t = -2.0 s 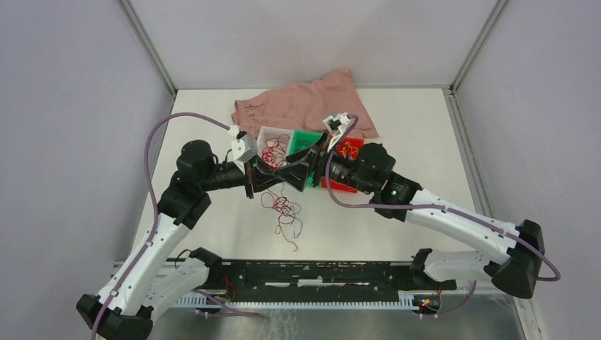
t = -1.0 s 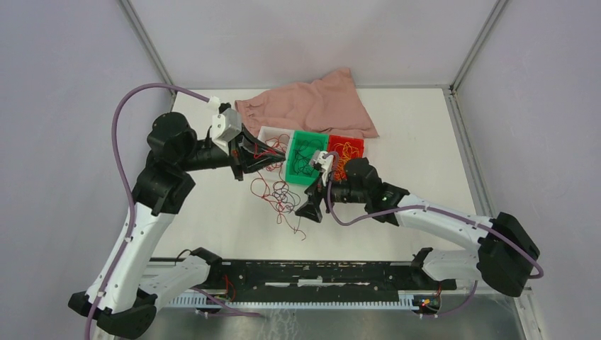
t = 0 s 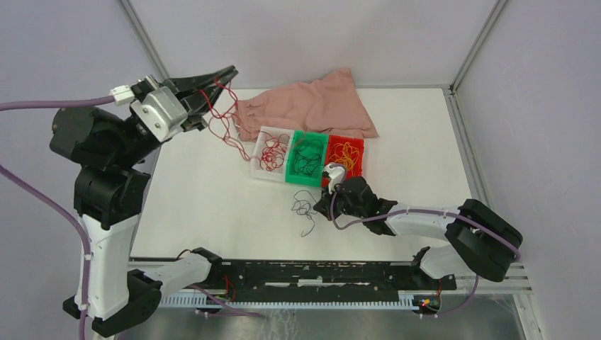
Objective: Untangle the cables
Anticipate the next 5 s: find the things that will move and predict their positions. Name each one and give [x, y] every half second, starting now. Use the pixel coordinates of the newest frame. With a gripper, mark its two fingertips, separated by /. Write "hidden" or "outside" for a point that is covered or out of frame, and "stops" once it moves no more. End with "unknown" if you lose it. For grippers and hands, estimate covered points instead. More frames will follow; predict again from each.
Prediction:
red cable: [223, 117] [224, 113] [242, 122] [224, 129] [176, 124] [132, 136] [169, 142] [197, 144] [204, 147] [240, 140] [266, 131]
black cable: [303, 209] [305, 194] [304, 148] [307, 154] [309, 151] [310, 149] [308, 153] [306, 157] stops
robot's left gripper: [238, 66]/[238, 66] [226, 50]/[226, 50] [235, 80]/[235, 80] [234, 87]/[234, 87] [176, 55]/[176, 55] [36, 55]/[36, 55] [175, 73]/[175, 73] [188, 83]/[188, 83] [193, 84]/[193, 84] [248, 81]/[248, 81] [273, 83]/[273, 83]
robot's right gripper: [314, 207]/[314, 207] [315, 185]/[315, 185] [312, 137]/[312, 137] [316, 141]/[316, 141] [332, 138]/[332, 138] [335, 135]/[335, 135] [319, 136]/[319, 136] [309, 156]/[309, 156] [308, 154]/[316, 149] [313, 139]/[325, 134] [336, 130]/[348, 128]

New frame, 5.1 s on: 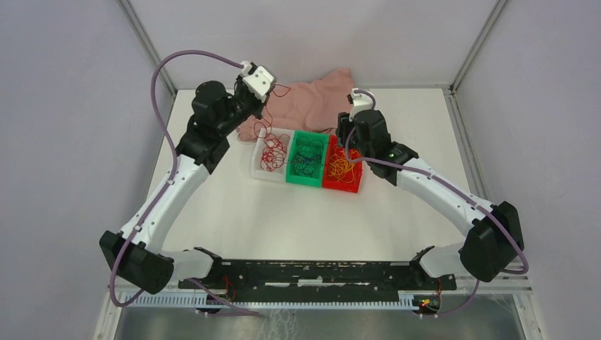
red cable: [269, 130] [266, 102] [261, 96] [266, 120] [268, 121] [268, 127] [270, 139] [271, 151] stops
robot's left gripper: [274, 84]/[274, 84] [263, 58]/[263, 58] [267, 50]/[267, 50] [270, 77]/[270, 77] [266, 53]/[266, 53] [269, 86]/[269, 86] [279, 108]/[279, 108] [282, 129]/[282, 129] [280, 130]/[287, 139] [271, 127]/[278, 141] [278, 131]/[282, 138]
robot's right gripper: [337, 131]/[349, 129] [347, 138]/[355, 137] [347, 138]/[355, 138] [350, 142]/[357, 141] [351, 142]/[357, 141] [352, 144]/[357, 143] [353, 144]/[357, 143] stops

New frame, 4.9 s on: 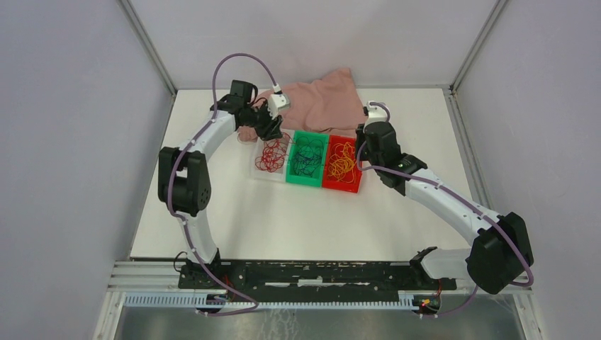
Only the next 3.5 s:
robot's left gripper: [278, 128]/[282, 136] [276, 141]/[276, 141] [275, 146]/[276, 148] [258, 105]/[273, 124] [217, 148]/[238, 153] [218, 165]/[239, 168] [216, 161]/[238, 164] [219, 161]/[241, 163]
robot's right gripper: [357, 143]/[360, 142] [357, 143]/[360, 143] [359, 142]/[361, 142] [359, 138]/[382, 138] [417, 150]/[444, 161] [417, 164]/[443, 174] [397, 166]/[423, 169] [400, 159]/[426, 163]

